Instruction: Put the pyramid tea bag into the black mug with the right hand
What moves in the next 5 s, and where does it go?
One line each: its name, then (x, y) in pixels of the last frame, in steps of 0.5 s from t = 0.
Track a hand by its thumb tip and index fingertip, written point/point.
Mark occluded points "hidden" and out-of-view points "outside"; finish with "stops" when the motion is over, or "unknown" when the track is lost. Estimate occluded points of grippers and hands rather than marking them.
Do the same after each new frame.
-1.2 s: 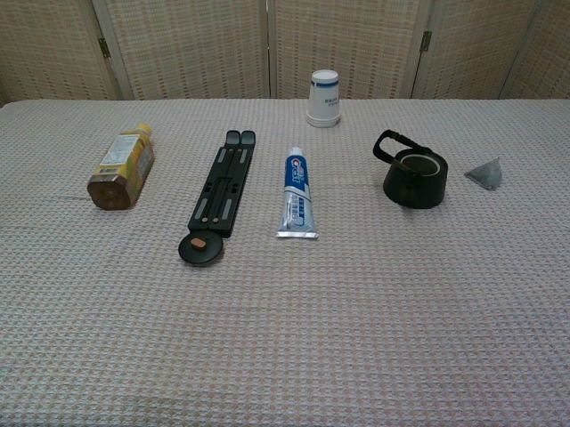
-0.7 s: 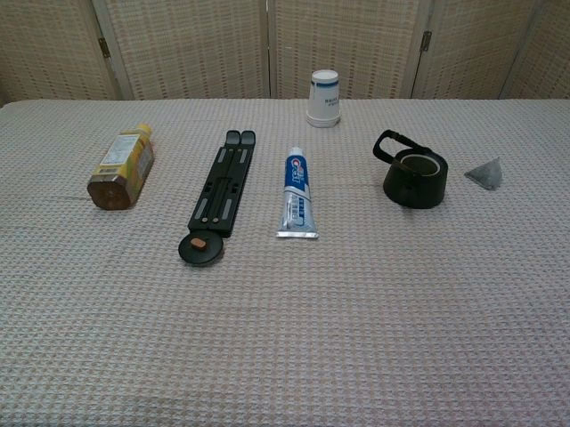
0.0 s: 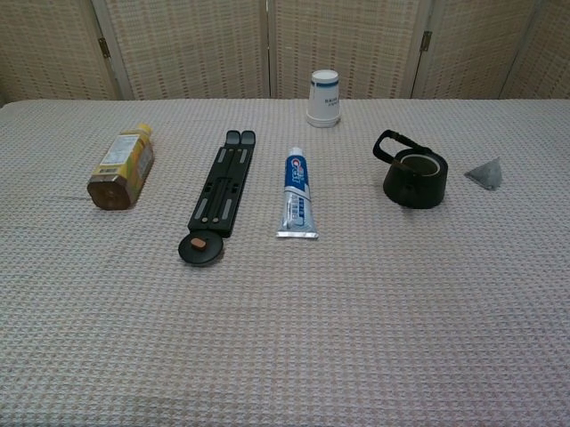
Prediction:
pyramid tea bag: (486, 174) (486, 174) (486, 174) (486, 174) (486, 174) (486, 174) (486, 174) (486, 174) (502, 186) (498, 180) (461, 147)
right robot hand: outside outside outside outside outside outside outside outside (568, 126)/(568, 107) (554, 81)/(556, 61) (501, 44)/(504, 26)

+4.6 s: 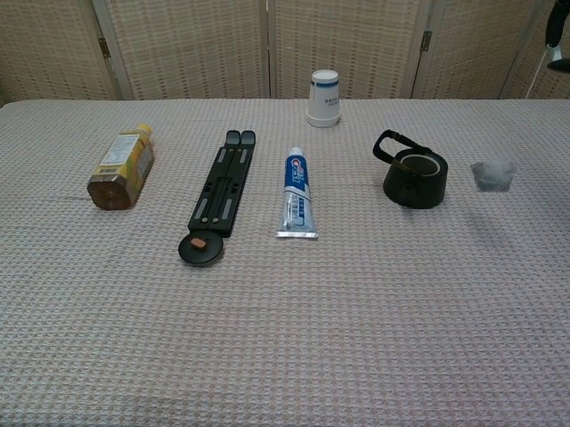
pyramid tea bag: (493, 175) (452, 140) (420, 152) (419, 164) (419, 164) (419, 165) (419, 165) (419, 165) (419, 165) (418, 167) (418, 174)
right robot hand: (549, 66)/(551, 45) (489, 39)/(493, 21) (460, 61)/(463, 44) (450, 88)/(451, 72) (471, 154)/(461, 134) (488, 200)/(467, 171) (508, 172)/(458, 122) (566, 158)/(450, 141) (551, 160)/(440, 148) (526, 171)/(426, 159) (513, 182)/(417, 168)

